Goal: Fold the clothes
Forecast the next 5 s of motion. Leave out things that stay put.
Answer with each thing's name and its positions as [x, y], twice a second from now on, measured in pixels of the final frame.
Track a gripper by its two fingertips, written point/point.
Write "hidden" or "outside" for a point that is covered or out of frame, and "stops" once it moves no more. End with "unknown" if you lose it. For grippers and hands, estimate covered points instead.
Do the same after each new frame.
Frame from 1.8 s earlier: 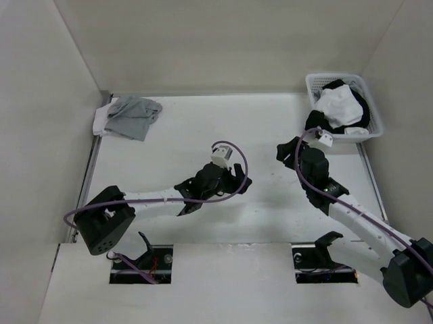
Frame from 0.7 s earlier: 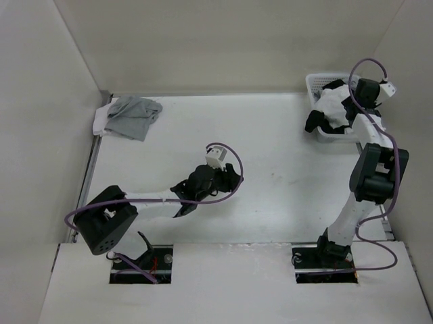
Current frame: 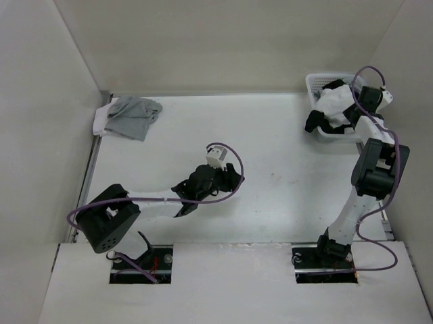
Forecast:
white tank top: [340, 106] [324, 102] [271, 149] [250, 179] [237, 198] [237, 198] [225, 183] [241, 157] [251, 158] [247, 182] [245, 196]
robot's left gripper: [234, 174]/[244, 177] [231, 171]/[241, 174] [183, 144]/[193, 141] [189, 165]/[199, 162] [222, 191]/[234, 195] [217, 193]/[225, 195] [216, 178]/[219, 178] [232, 115]/[234, 115] [189, 121]/[195, 120] [181, 167]/[185, 166] [186, 207]/[197, 206]
robot's right gripper: [351, 115]/[351, 115] [353, 57]/[353, 57] [303, 66]/[303, 66] [245, 155]/[245, 155] [257, 154]/[263, 157] [263, 171]/[269, 174] [260, 177]/[260, 177] [269, 129]/[269, 129] [210, 178]/[210, 178] [231, 190]/[231, 190] [264, 179]/[270, 181]

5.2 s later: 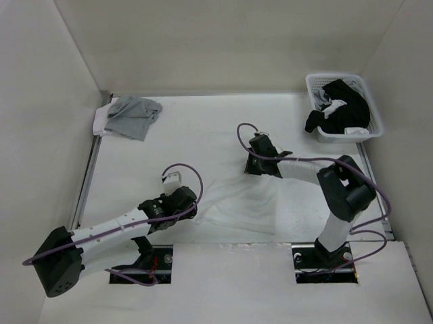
white tank top: [245, 196] [245, 196] [245, 195] [237, 190] [223, 183] [223, 183] [223, 183] [223, 183] [218, 182] [223, 160] [214, 143]
robot's left gripper: [181, 210]/[193, 208] [183, 211]/[194, 208] [187, 213]/[192, 212] [186, 185]/[188, 184] [174, 176]/[176, 175] [175, 177]/[176, 176] [175, 177]/[177, 176] [175, 177]/[177, 176] [175, 177]/[177, 176] [157, 133]/[158, 132] [138, 104]/[139, 103]
robot's right gripper: [246, 170]/[246, 170] [247, 131]/[247, 132] [251, 152]/[255, 153] [260, 189]/[268, 192] [251, 222]/[260, 224] [218, 228]/[223, 229] [214, 225]/[219, 227] [216, 223]/[220, 225] [223, 220]/[223, 220] [264, 167]/[264, 167] [290, 109]/[290, 109]

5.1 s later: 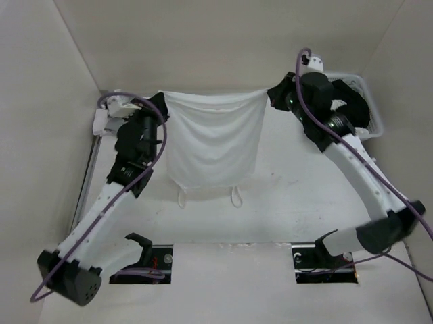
white tank top: [213, 140] [207, 68] [213, 129] [214, 169] [214, 173] [214, 159] [212, 151] [212, 151] [212, 151] [212, 153] [212, 175]
robot's left gripper: [159, 93]/[161, 92] [148, 50]/[150, 48] [162, 141]/[164, 140] [168, 187]/[170, 185] [162, 170]/[163, 168] [169, 131]/[171, 129] [165, 139]/[170, 134] [166, 170]/[172, 164] [170, 162]/[172, 160] [170, 162]/[171, 161] [163, 148]/[164, 147]
robot's right gripper: [269, 90]/[269, 90] [267, 54]/[267, 54] [260, 148]/[260, 148] [255, 215]/[255, 215] [263, 172]/[263, 172] [255, 135]/[255, 135] [256, 141]/[257, 141] [252, 168]/[257, 170] [247, 169]/[254, 172] [248, 170]/[248, 170] [264, 173]/[264, 173]

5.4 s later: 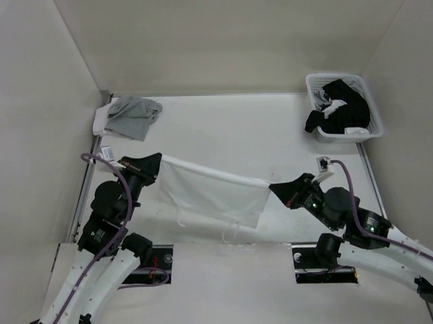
white tank top: [212, 193] [217, 184] [221, 174] [225, 166] [225, 171] [225, 172] [230, 173] [246, 175] [245, 174] stops
robot's left gripper: [158, 153]/[160, 153] [177, 158]/[178, 157] [181, 140]/[182, 139] [179, 167]/[180, 166] [177, 171]/[182, 168] [191, 166]/[196, 163] [186, 169]/[191, 165] [196, 169]/[201, 166] [194, 169]/[199, 166] [222, 166]/[228, 165] [240, 164]/[245, 163]
robot's right gripper: [270, 184]/[270, 184] [265, 166]/[265, 166] [264, 146]/[264, 146] [268, 173]/[268, 173] [263, 174]/[271, 178] [261, 172]/[266, 174] [265, 174]/[265, 174] [275, 165]/[275, 165] [234, 157]/[237, 158] [243, 153]/[243, 153] [258, 173]/[258, 173]

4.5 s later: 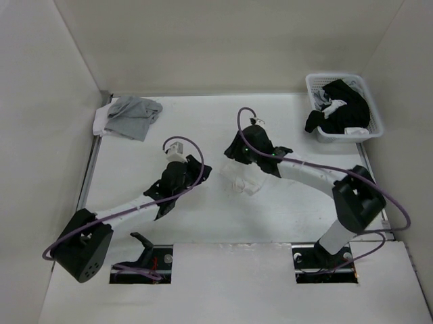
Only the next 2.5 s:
robot's left gripper: [205, 169]/[210, 167] [238, 164]/[244, 162] [226, 162]/[231, 159] [229, 161]/[236, 159] [197, 175]/[210, 171] [195, 181]/[207, 178]
robot's right gripper: [226, 152]/[232, 155] [257, 165]/[257, 165] [257, 174]/[257, 174] [256, 158]/[262, 161] [271, 161]/[284, 167] [280, 156]/[294, 164]

